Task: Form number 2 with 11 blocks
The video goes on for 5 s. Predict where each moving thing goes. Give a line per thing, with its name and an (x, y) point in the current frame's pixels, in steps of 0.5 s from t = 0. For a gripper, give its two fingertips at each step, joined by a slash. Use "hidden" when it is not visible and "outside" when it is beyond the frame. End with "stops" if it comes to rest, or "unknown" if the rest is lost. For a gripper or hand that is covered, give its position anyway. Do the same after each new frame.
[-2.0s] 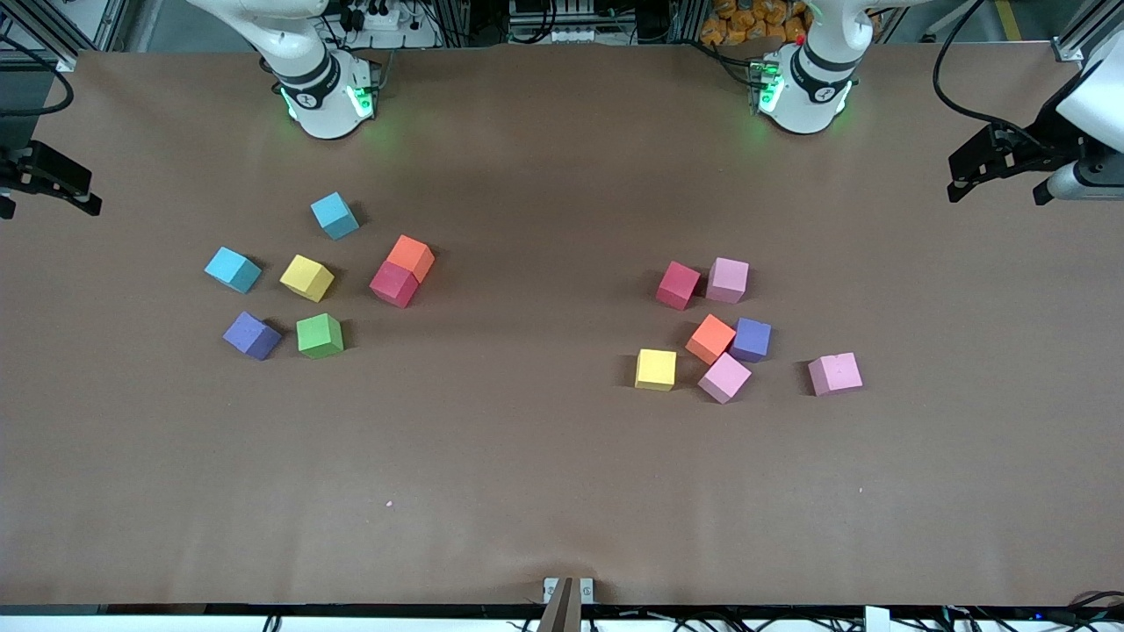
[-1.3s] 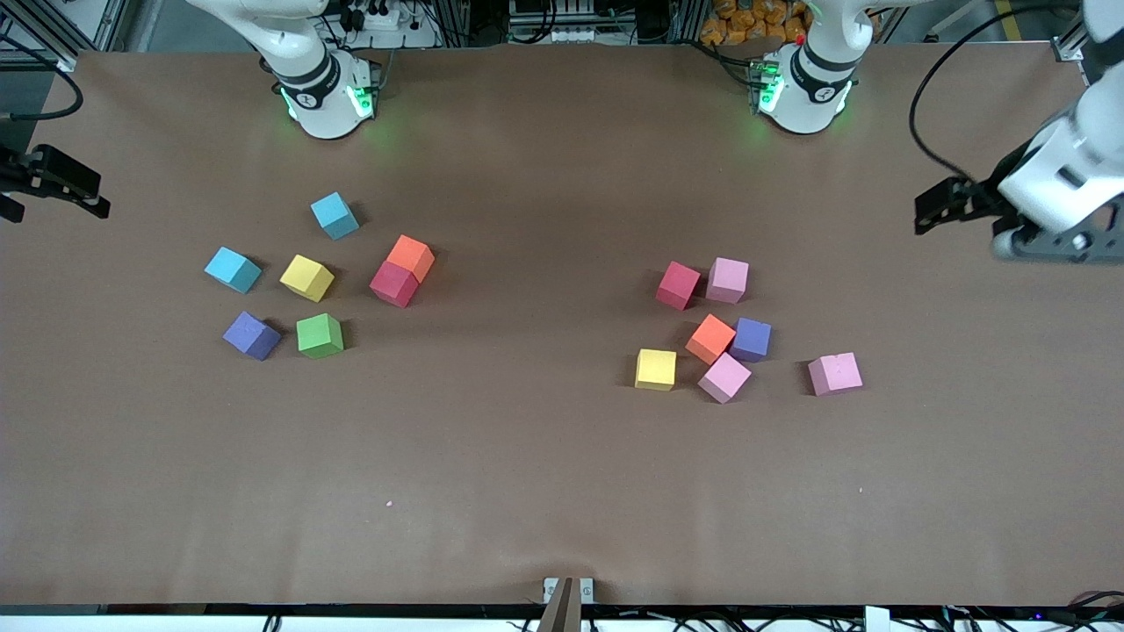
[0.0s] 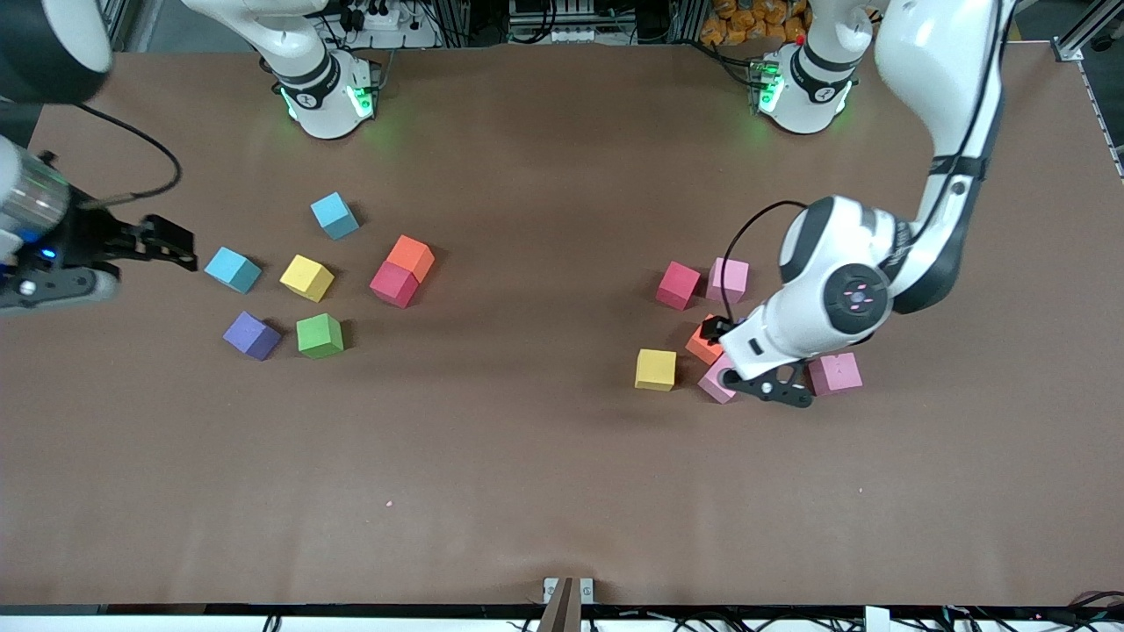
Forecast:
pink block: (724, 377) hidden hidden hidden (724, 377) (724, 377) (724, 377) hidden hidden (704, 321) hidden
robot's left gripper: (712, 342)/(763, 356) (697, 356)/(745, 371) (688, 366)/(735, 380) (691, 368)/(738, 383) (698, 370)/(745, 387) (701, 368)/(746, 386) (700, 366)/(745, 385) (710, 372)/(739, 384) (729, 369)/(761, 380) (684, 322)/(715, 325) (625, 271)/(654, 273)
robot's right gripper: (124, 277)/(195, 265) (193, 311)/(255, 299) (245, 324)/(300, 310) (273, 324)/(327, 308) (273, 331)/(327, 314) (292, 341)/(344, 325) (302, 346)/(350, 330) (285, 345)/(332, 331) (274, 342)/(320, 329) (281, 342)/(327, 327) (295, 345)/(339, 330)

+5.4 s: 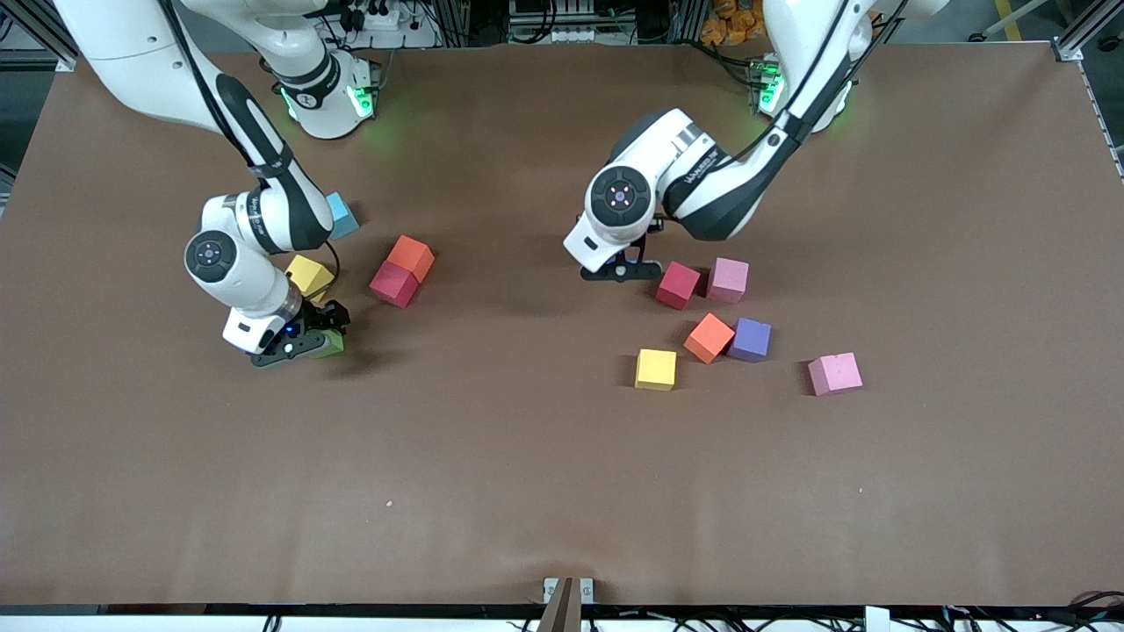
green block: (321, 335) (323, 339) (332, 333) (338, 320) (349, 308) (367, 297) (387, 286) (414, 277) (457, 266) (502, 245) (528, 229)
robot's left gripper: (604, 231)/(633, 230) (577, 219)/(603, 216) (548, 211)/(574, 208) (546, 217)/(571, 215) (541, 208)/(565, 207) (542, 209)/(572, 209) (556, 211)/(601, 206) (573, 228)/(620, 220) (654, 301)/(700, 280) (694, 294)/(743, 290) (707, 274)/(755, 283)
robot's right gripper: (299, 345)/(340, 331) (310, 348)/(337, 338) (318, 339)/(346, 326) (327, 332)/(353, 318) (327, 311)/(353, 296) (348, 302)/(372, 285) (377, 295)/(397, 274) (391, 293)/(406, 269) (423, 285)/(431, 260) (505, 262)/(506, 239) (533, 241)/(532, 219)

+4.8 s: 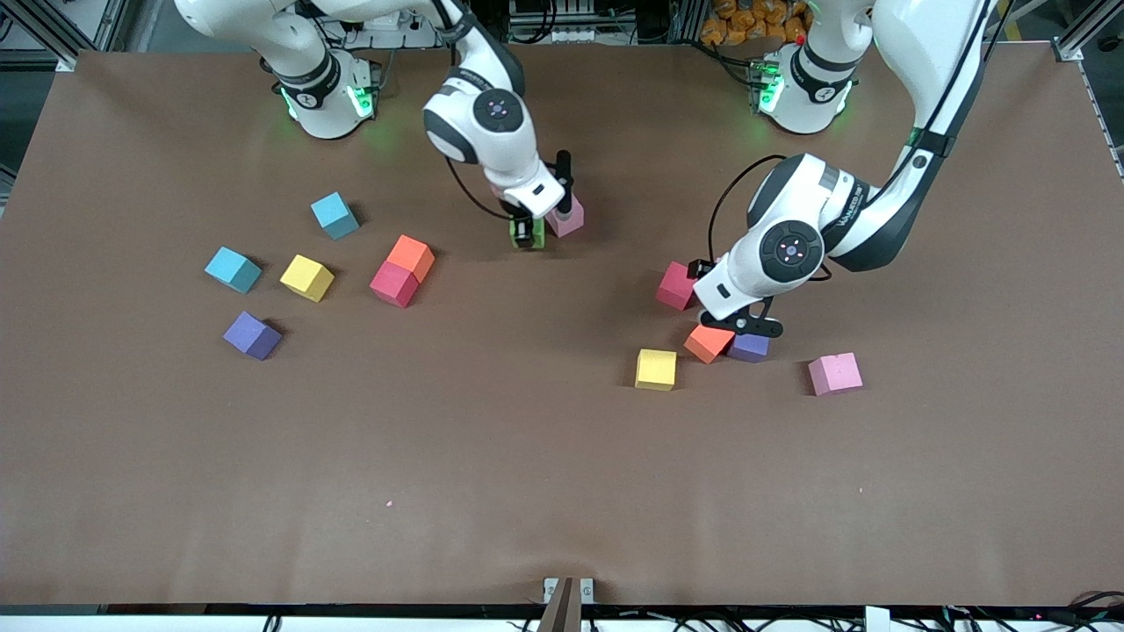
pink block: hidden hidden hidden hidden hidden hidden (731, 279) (713, 275) (693, 262) (677, 243) (658, 237)
robot's left gripper: (702, 278)/(751, 285) (710, 272)/(757, 280) (709, 270)/(754, 279) (709, 269)/(754, 278) (714, 274)/(753, 283) (719, 280)/(746, 287) (720, 283)/(750, 288) (699, 279)/(728, 275) (682, 272)/(707, 258) (669, 259)/(687, 235) (649, 249)/(660, 222)
robot's right gripper: (529, 243)/(528, 220) (531, 245)/(530, 223) (539, 236)/(537, 214) (541, 232)/(538, 210) (539, 233)/(536, 212) (539, 232)/(536, 210) (541, 229)/(538, 208) (541, 235)/(536, 198) (536, 228)/(531, 190) (456, 247)/(466, 204) (362, 289)/(387, 247)

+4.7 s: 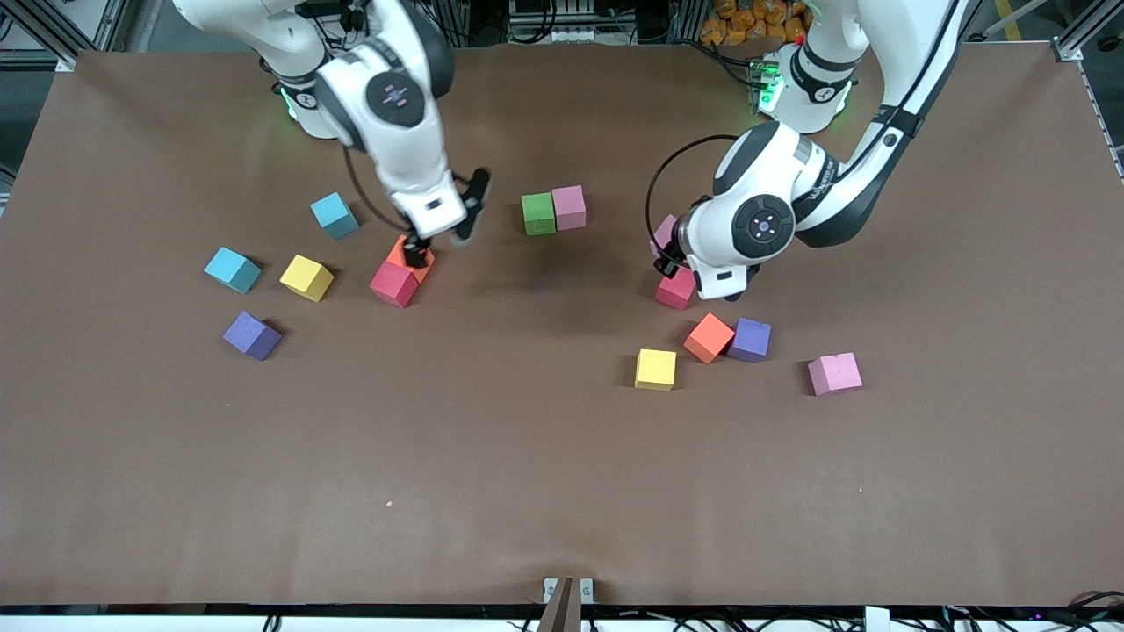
pink block: (671, 237) (652, 237) (634, 237) (623, 230) (619, 226) (612, 220) (605, 215) (603, 208) stops
robot's left gripper: (663, 254)/(678, 229) (640, 246)/(650, 219) (628, 254)/(632, 227) (618, 244)/(619, 219) (618, 239)/(616, 215) (607, 231)/(604, 208) (603, 227)/(600, 203) (595, 217)/(593, 194) stops
robot's right gripper: (422, 264)/(438, 220) (340, 299)/(368, 258) (305, 308)/(339, 274) (276, 311)/(305, 274) (272, 300)/(293, 260) (286, 295)/(304, 256) (289, 297)/(308, 258) (296, 298)/(313, 261) (300, 293)/(312, 268) (302, 295)/(313, 270) (304, 304)/(316, 279)

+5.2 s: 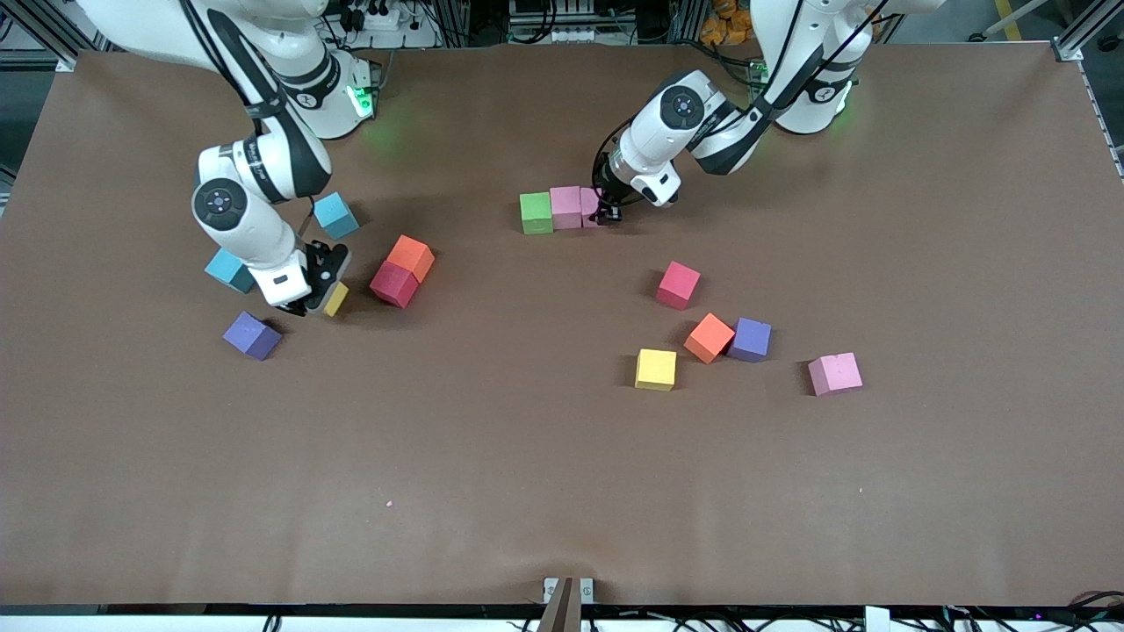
yellow block: (325, 293) (335, 298) (358, 296) (395, 287) (413, 280) (422, 273) (453, 258) (517, 240) (579, 233) (601, 241) (600, 243)
robot's left gripper: (593, 220)/(590, 197) (592, 222)/(589, 199) (598, 234)/(592, 195) (591, 235)/(586, 196) (584, 228)/(580, 189) (581, 227)/(581, 188) (612, 261)/(620, 222) (695, 318)/(712, 277) (822, 373)/(846, 335) (810, 387)/(851, 361) (748, 401)/(799, 387)
robot's right gripper: (315, 307)/(328, 283) (328, 310)/(345, 286) (336, 311)/(356, 288) (383, 293)/(408, 275) (396, 287)/(421, 271) (403, 279)/(429, 264) (435, 261)/(464, 252) (506, 232)/(536, 229) (564, 233)/(593, 232) (588, 247)/(616, 244) (587, 245)/(614, 242)

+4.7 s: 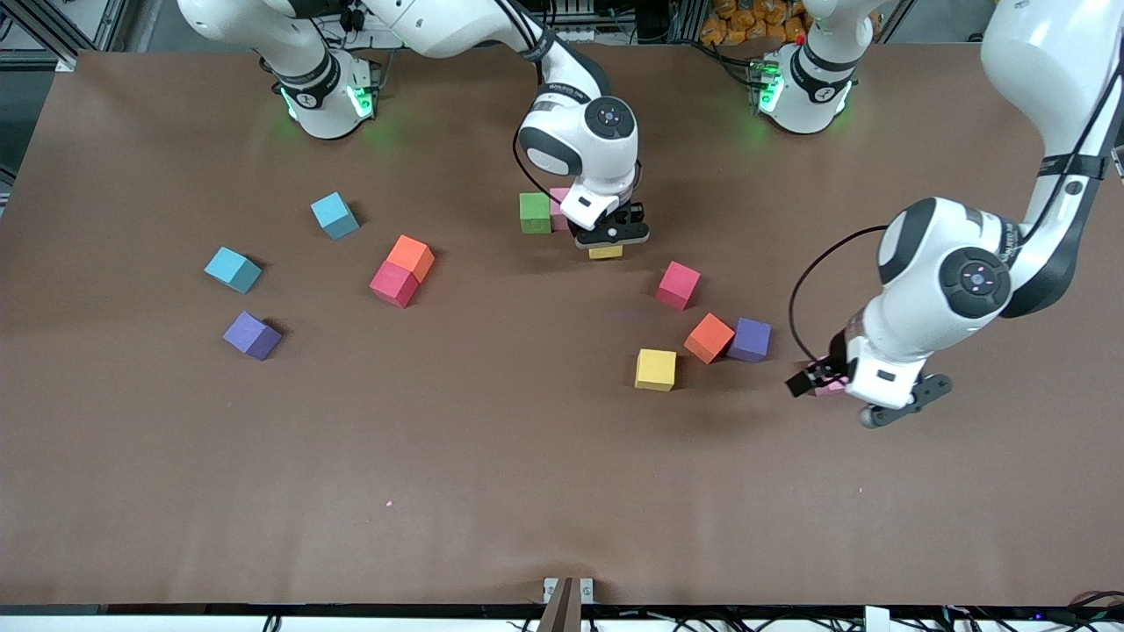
robot's left gripper: (797, 391)/(842, 368) (726, 403)/(778, 393) (668, 394)/(720, 392) (643, 387)/(693, 388) (637, 382)/(686, 384) (629, 374)/(677, 377) (630, 367)/(677, 370) (633, 364)/(680, 367) (634, 366)/(678, 369) stops

